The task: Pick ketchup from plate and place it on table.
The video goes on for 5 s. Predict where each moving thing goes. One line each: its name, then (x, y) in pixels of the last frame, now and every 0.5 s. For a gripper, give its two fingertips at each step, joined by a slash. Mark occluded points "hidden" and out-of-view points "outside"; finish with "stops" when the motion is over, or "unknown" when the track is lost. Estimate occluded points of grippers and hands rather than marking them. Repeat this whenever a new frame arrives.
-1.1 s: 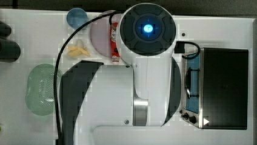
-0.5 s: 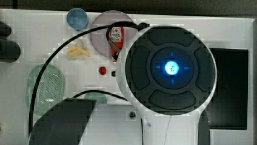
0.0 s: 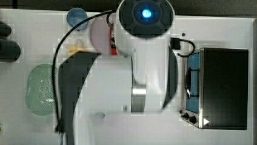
red ketchup bottle: (116, 41) (116, 41) (116, 41) hidden hidden hidden hidden hidden (135, 49) (141, 75) hidden
gripper: (142, 68)/(123, 50) (136, 60)/(120, 48) (132, 48)/(115, 43) (129, 44)/(112, 43) (127, 43)/(111, 42) (124, 41)/(113, 41) (124, 43)/(112, 42) (128, 41)/(113, 39) (152, 57)/(134, 52) (153, 82)/(140, 78) (143, 90)/(132, 86)

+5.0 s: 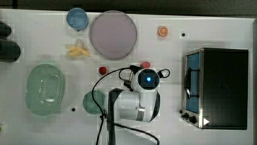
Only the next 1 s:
gripper: (143, 90)/(132, 86) (144, 94)/(128, 89) (146, 81)/(127, 71)

